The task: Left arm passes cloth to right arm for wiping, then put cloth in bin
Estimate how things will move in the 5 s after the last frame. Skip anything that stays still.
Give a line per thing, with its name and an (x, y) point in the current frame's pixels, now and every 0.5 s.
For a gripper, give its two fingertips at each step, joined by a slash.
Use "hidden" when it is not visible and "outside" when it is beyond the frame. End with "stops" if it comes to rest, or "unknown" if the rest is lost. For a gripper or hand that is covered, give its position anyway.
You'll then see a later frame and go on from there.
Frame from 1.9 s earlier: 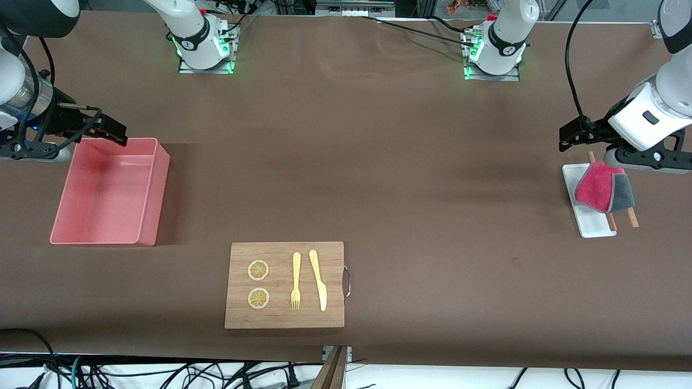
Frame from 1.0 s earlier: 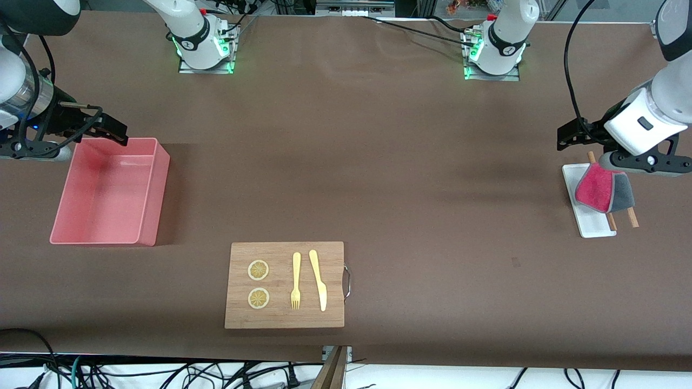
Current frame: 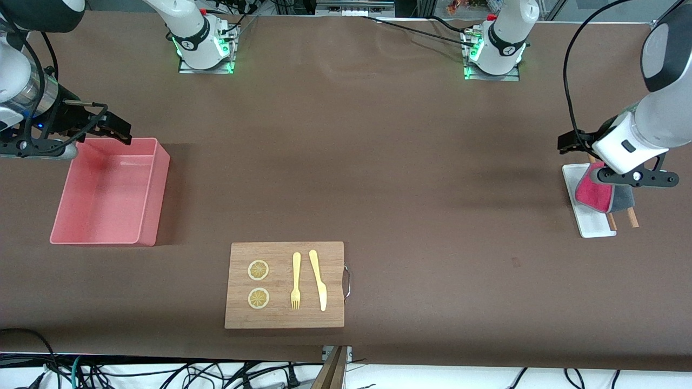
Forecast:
pink and grey cloth: (604, 188) (604, 188) (604, 188) (604, 188) (604, 188) (604, 188) (604, 189) (600, 192) (519, 191) (441, 179) (376, 156)
robot's left gripper: (563, 149)/(606, 152) (588, 165)/(632, 167) (571, 183)/(610, 184) (566, 188)/(596, 182) (571, 191)/(597, 184) (582, 190)/(589, 188) (585, 191)/(585, 190) (577, 192)/(578, 192) (559, 174)/(560, 174) (457, 141)/(458, 141) (394, 114)/(395, 114)
robot's right gripper: (86, 139)/(128, 141) (86, 139)/(128, 141) (90, 138)/(133, 140) (96, 138)/(139, 139) (101, 138)/(144, 138) (102, 138)/(145, 137) (102, 138)/(145, 137) (102, 138)/(145, 137) (122, 136)/(165, 133) (190, 100)/(232, 88) (245, 93)/(274, 63)

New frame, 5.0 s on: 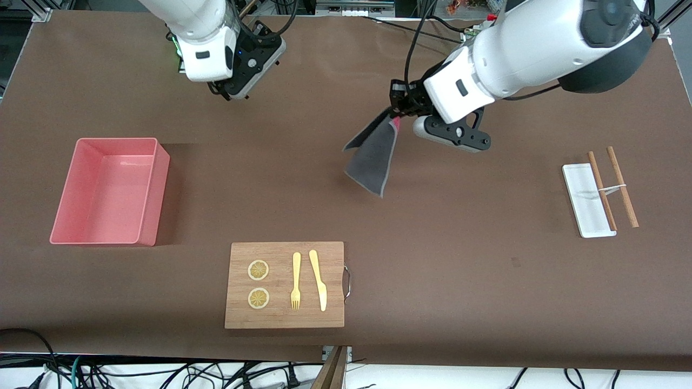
pink and grey cloth: (373, 155) (361, 148) (349, 141) (342, 138) (342, 140) (343, 140) (344, 138) (345, 141) (344, 140) (337, 139) (329, 137)
robot's left gripper: (392, 112)/(392, 112) (349, 95)/(349, 95) (329, 98)/(329, 98) (329, 98)/(329, 98) (329, 98)/(330, 98) (331, 100)/(331, 100) (331, 100)/(331, 100) (331, 100)/(331, 100) (331, 100)/(331, 100) (331, 100)/(331, 100) (327, 102)/(343, 101)
robot's right gripper: (247, 95)/(274, 63) (284, 134)/(297, 96) (304, 132)/(311, 91) (301, 140)/(310, 98) (308, 148)/(319, 105) (315, 148)/(327, 105) (323, 139)/(329, 117) (329, 132)/(331, 125) (329, 131)/(329, 130) (313, 129)/(314, 129) (308, 126)/(308, 125)

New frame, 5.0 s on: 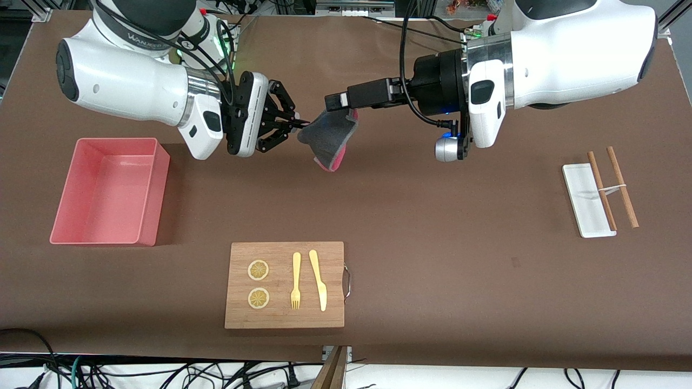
pink and grey cloth: (329, 137) (294, 155) (270, 173) (240, 196) (223, 205) (235, 211) (274, 202) (319, 188) (289, 192) (255, 197) (230, 203)
robot's left gripper: (327, 102)/(344, 102) (338, 115)/(365, 113) (411, 154)/(444, 151) (496, 179)/(536, 185) (543, 182)/(587, 191) (556, 136)/(604, 141) (560, 129)/(606, 134) stops
robot's right gripper: (308, 126)/(308, 125) (289, 127)/(289, 126) (254, 147)/(254, 147) (226, 174)/(226, 174) (205, 185)/(205, 185) (212, 190)/(212, 190) (257, 183)/(258, 183) (305, 162)/(306, 162) (295, 165)/(296, 165) (240, 185)/(240, 185) (186, 195)/(186, 194)

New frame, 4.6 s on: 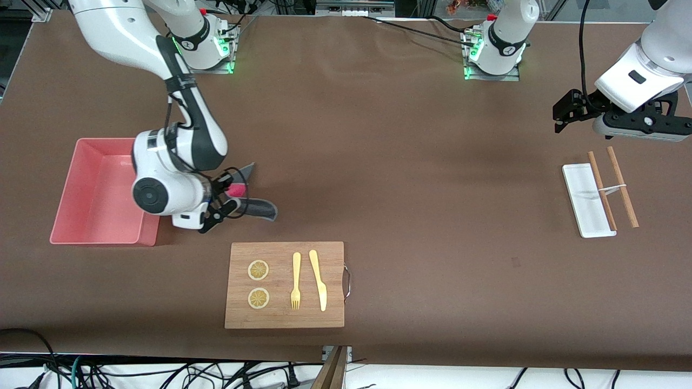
pink and grey cloth: (244, 199) (223, 205) (238, 206) (299, 190) (290, 175) (210, 176) (174, 179) (152, 183) (131, 188) stops
robot's right gripper: (223, 189)/(223, 189) (176, 196)/(177, 196) (221, 187)/(221, 187) (290, 168)/(290, 168) (284, 158)/(284, 158) (186, 160)/(187, 160) (92, 155)/(93, 154) (77, 158)/(77, 158) (85, 173)/(98, 163) (70, 157)/(108, 139) (72, 108)/(117, 99)

